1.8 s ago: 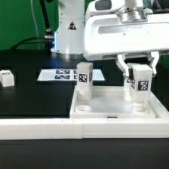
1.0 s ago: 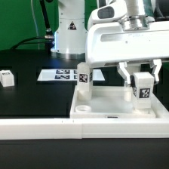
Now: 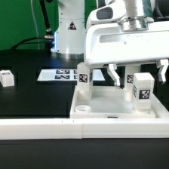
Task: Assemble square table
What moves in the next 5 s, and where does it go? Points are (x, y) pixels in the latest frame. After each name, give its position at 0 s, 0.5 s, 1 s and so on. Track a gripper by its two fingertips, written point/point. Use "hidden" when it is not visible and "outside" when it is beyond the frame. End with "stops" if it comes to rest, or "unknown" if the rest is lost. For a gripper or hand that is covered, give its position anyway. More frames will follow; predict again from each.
white table leg: (143, 93) (143, 93) (143, 93) (143, 93) (142, 94) (145, 95) (148, 95) (148, 95) (148, 95) stops
white square tabletop: (112, 103) (112, 103) (112, 103) (112, 103) (113, 104) (116, 106) stops
gripper: (125, 87)/(157, 84) (129, 82)/(162, 77) (126, 93)/(159, 88) (132, 93)/(153, 91) (135, 92)/(150, 93) (142, 92)/(150, 94) (143, 91)/(157, 94) (133, 92)/(166, 92) (129, 91)/(165, 89) (140, 90)/(156, 90) (146, 89)/(155, 93)

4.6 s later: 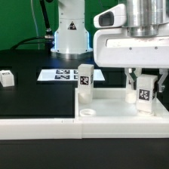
white table leg: (146, 95) (147, 95) (148, 96) (148, 96) (148, 96) (147, 96) (147, 97) (148, 97) (148, 97) stops
gripper: (141, 90)/(156, 91) (147, 90)/(154, 93) (145, 88)/(155, 94) (137, 87)/(167, 91) (132, 92)/(167, 90) (141, 91)/(157, 91) (141, 90)/(151, 93) (145, 89)/(151, 93) (135, 89)/(164, 93) (130, 91)/(166, 90) (140, 93)/(161, 92)

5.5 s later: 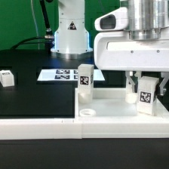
gripper: (142, 92)/(157, 94) (146, 93)/(153, 96) (148, 92)/(156, 96) (134, 93)/(166, 95) (129, 95)/(164, 91) (139, 94)/(154, 93) (141, 93)/(153, 96) (145, 92)/(151, 97) (150, 92)/(148, 98) (151, 90)/(147, 101) (146, 89)/(163, 98)

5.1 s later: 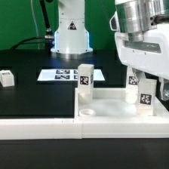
gripper: (145, 89)/(164, 97) (134, 93)/(167, 97) (141, 94)/(155, 96) (143, 93)/(149, 98) (148, 92)/(147, 98) (148, 89)/(147, 103) (120, 69)/(121, 77) (121, 71)/(122, 79) (83, 61)/(89, 64) (77, 64)/(94, 64) (34, 68)/(58, 67)

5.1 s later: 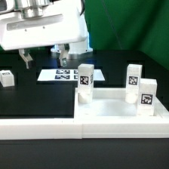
gripper: (34, 69)/(59, 67) (30, 70)/(59, 67) (6, 72)/(34, 69) (5, 72)/(31, 69) (4, 74)/(29, 71) (4, 76)/(28, 71) (1, 74)/(24, 68) outside/(16, 70) outside/(16, 70) outside/(23, 76) (4, 79)/(18, 77)

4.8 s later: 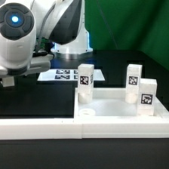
white table leg: (7, 78) (12, 78) (19, 68) (30, 54) (35, 46) (32, 43) (71, 55) (78, 43) (80, 49) (98, 50) (90, 57)
gripper: (2, 79)/(20, 76) (6, 79)/(16, 77) (8, 71)/(19, 70) (21, 53)/(32, 52) (29, 46)/(41, 46) (24, 37)/(39, 38) (58, 56)/(73, 56) (70, 37)/(86, 37) (78, 43)/(94, 43) (91, 43)/(108, 42) (79, 50)/(96, 50)

